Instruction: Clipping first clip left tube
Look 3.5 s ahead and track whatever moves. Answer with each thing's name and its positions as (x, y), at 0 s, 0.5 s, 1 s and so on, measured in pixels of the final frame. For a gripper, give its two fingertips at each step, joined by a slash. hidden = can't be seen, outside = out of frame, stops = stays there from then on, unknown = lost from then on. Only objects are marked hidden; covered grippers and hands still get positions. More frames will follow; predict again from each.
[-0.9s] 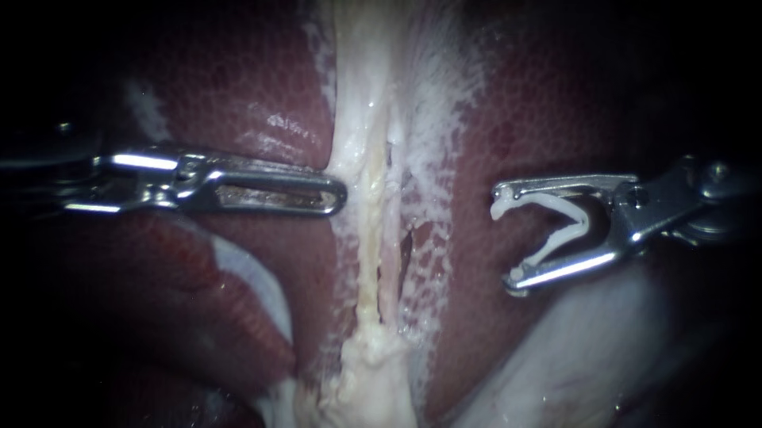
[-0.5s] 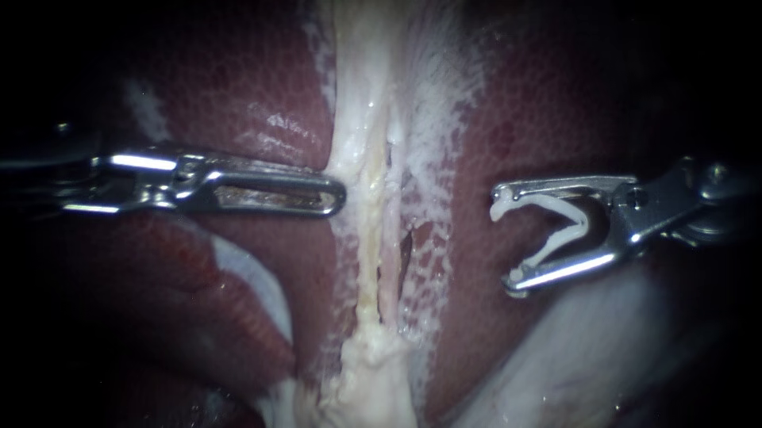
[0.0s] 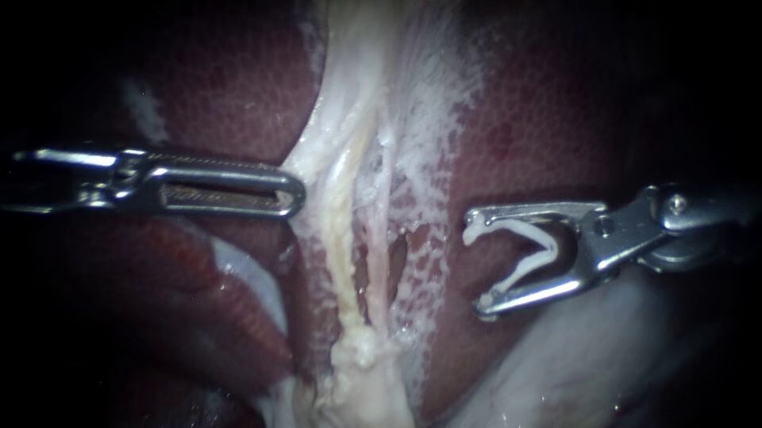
white surgical clip: (511, 253) (438, 307) (411, 313) (385, 320) (359, 334) (333, 354) (327, 347) (321, 339)
yellowish tissue tube: (341, 243) (336, 244) (336, 244) (336, 244) (333, 246) (327, 251) stops
right gripper: (467, 216)/(477, 313) (401, 271)/(405, 358) (381, 277)/(377, 359) (362, 282)/(348, 361) (333, 301)/(324, 376) (299, 329)/(304, 401) (294, 333)/(293, 378) (289, 336)/(283, 355)

